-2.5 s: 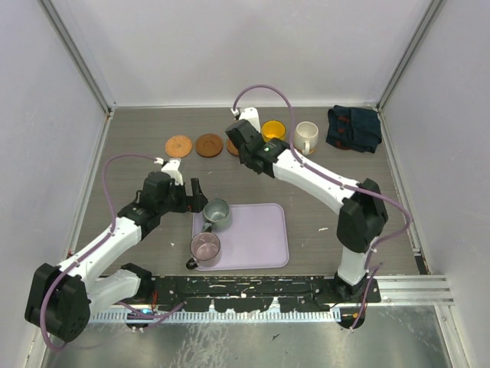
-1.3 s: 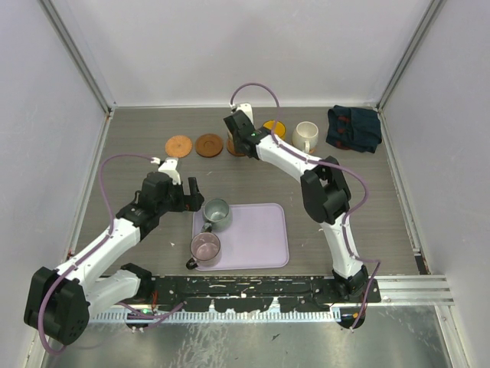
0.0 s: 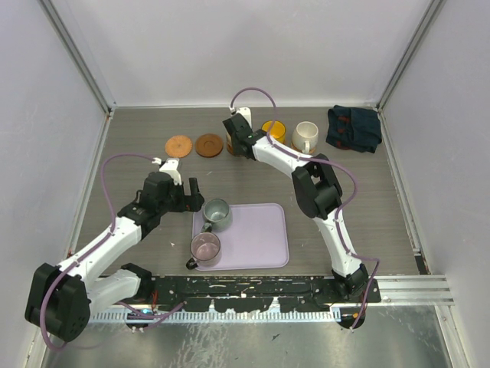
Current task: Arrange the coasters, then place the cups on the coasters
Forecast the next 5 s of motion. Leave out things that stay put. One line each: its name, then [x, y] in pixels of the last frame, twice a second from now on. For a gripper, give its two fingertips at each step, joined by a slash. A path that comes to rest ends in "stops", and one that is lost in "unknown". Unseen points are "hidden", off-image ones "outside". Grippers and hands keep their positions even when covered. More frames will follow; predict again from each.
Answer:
robot's left gripper: [179, 198]/[203, 199] [179, 198]/[203, 199] [178, 198]/[202, 199] [178, 198]/[202, 199] [178, 199]/[202, 199] [177, 197]/[202, 198] [179, 199]/[203, 200] [189, 210]/[211, 213] [194, 224]/[216, 229] [200, 223]/[212, 225] [208, 225]/[211, 225]
robot's right gripper: [239, 149]/[244, 148] [238, 149]/[244, 148] [238, 150]/[246, 149] [237, 151]/[243, 151] [240, 152]/[246, 151] [242, 150]/[250, 149] [252, 154]/[265, 153] [256, 151]/[263, 151] [248, 152]/[256, 151] stops

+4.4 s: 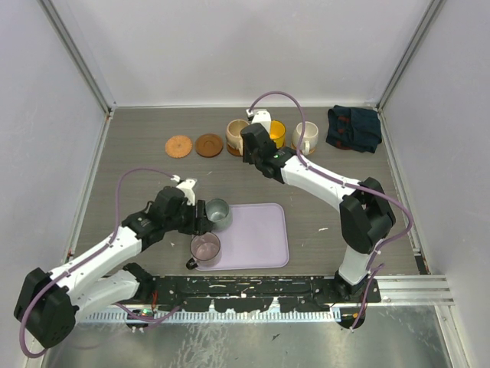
grey-green mug: [217, 215] [217, 212] [218, 212] [216, 202] [214, 186] [211, 172] [207, 164] [205, 155] [206, 145] [207, 136] [207, 134]
robot's left gripper: [199, 224]/[211, 226] [206, 224]/[211, 225] [209, 224]/[212, 225] [207, 213]/[210, 214] [203, 201]/[207, 202] [202, 180]/[205, 181] [197, 175]/[200, 175] [196, 171]/[200, 171] [194, 158]/[198, 158] [201, 146]/[204, 146] [202, 143]/[205, 143]
robot's right gripper: [247, 152]/[255, 151] [247, 153]/[255, 152] [257, 169]/[262, 169] [260, 179]/[261, 179] [259, 186]/[259, 186] [260, 196]/[260, 196] [258, 202]/[258, 202] [259, 202]/[259, 202] [261, 187]/[262, 187] [268, 172]/[268, 172] [268, 170]/[268, 170]

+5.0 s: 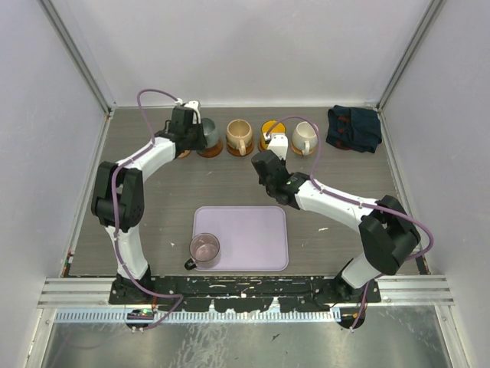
robot's left gripper: [202, 143]/[205, 143] [202, 147]/[205, 146] [203, 146]/[206, 146] [202, 143]/[208, 143] [201, 146]/[207, 146] [200, 150]/[206, 150] [190, 155]/[199, 154] [186, 185]/[195, 185] [186, 205]/[198, 206] [182, 215]/[196, 216] [181, 217]/[195, 218]
robot's right gripper: [268, 170]/[268, 170] [268, 171]/[268, 171] [268, 171]/[268, 171] [268, 171]/[268, 171] [268, 174]/[268, 174] [268, 173]/[268, 173] [265, 165]/[265, 165] [252, 150]/[252, 150] stops

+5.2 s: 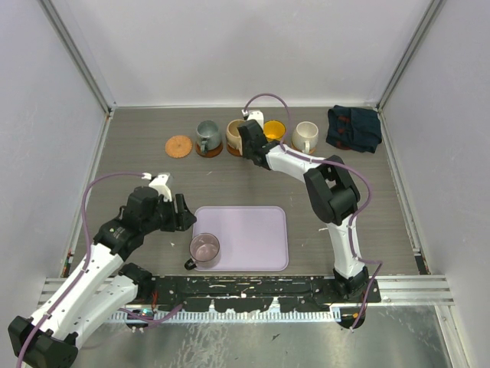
robot's left gripper: [181, 217]/[195, 218] [181, 219]/[196, 219] [180, 219]/[196, 219] [186, 229]/[203, 230] [187, 238]/[205, 239] [188, 249]/[208, 252] [187, 253]/[208, 255] [192, 255]/[209, 258] [195, 256]/[215, 260] [193, 260]/[216, 265] [193, 265]/[213, 270]
robot's right gripper: [249, 150]/[250, 150] [245, 149]/[245, 149] [246, 151]/[246, 151] [254, 155]/[256, 155] [257, 158]/[262, 158] [259, 172]/[265, 171] [259, 181]/[264, 180] [259, 182]/[265, 181] [259, 184]/[264, 183] [256, 183]/[263, 182] [255, 183]/[263, 182]

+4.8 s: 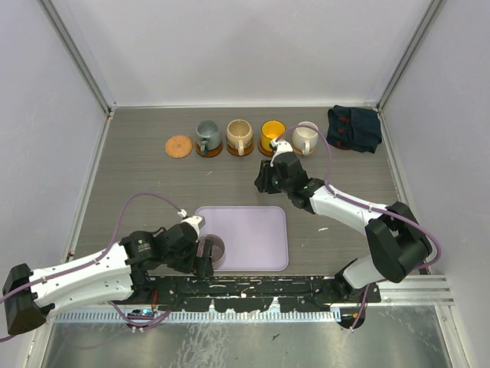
mauve mug with black handle: [210, 252] [210, 247] [211, 241] [211, 239] [211, 239] [210, 238] [208, 233] [205, 228] [201, 221] [193, 206] [181, 191]
robot's left gripper: [190, 266]/[212, 271] [201, 264]/[214, 268] [203, 262]/[210, 264] [200, 258]/[207, 259] [198, 256]/[207, 259] [199, 253]/[207, 255] [202, 251]/[206, 252] [197, 241]/[201, 243] [196, 235]/[200, 236] [193, 223]/[197, 224] [176, 206]/[180, 206]
robot's right gripper: [255, 183]/[263, 182] [255, 183]/[263, 182] [255, 183]/[263, 183] [255, 184]/[263, 183] [254, 184]/[262, 183] [254, 184]/[262, 183] [254, 185]/[262, 184] [255, 188]/[261, 187] [254, 192]/[258, 192] [246, 196]/[249, 195] [250, 193]/[252, 192]

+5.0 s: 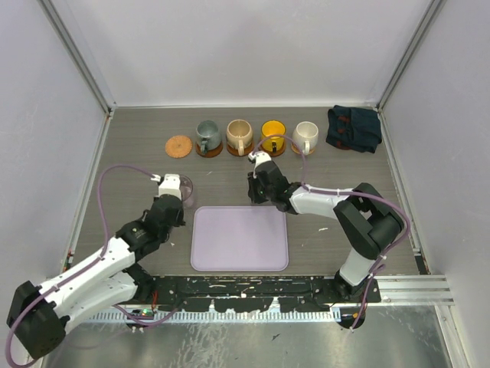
mauve mug with black handle: [181, 192] [170, 162] [163, 136] [170, 133] [175, 136] stops
robot's left gripper: [177, 206]/[181, 207] [165, 175]/[169, 175] [161, 150]/[165, 149] [168, 145]/[171, 145] [172, 147]/[175, 146] [174, 147]/[177, 147] [172, 147]/[176, 147] [173, 148]/[177, 148] [173, 150]/[176, 150] stops
robot's right gripper: [249, 194]/[252, 193] [271, 170]/[274, 170] [287, 165]/[291, 165] [287, 162]/[290, 162] [285, 163]/[289, 163] [285, 164]/[288, 164] [283, 165]/[287, 165] [282, 166]/[286, 167] stops

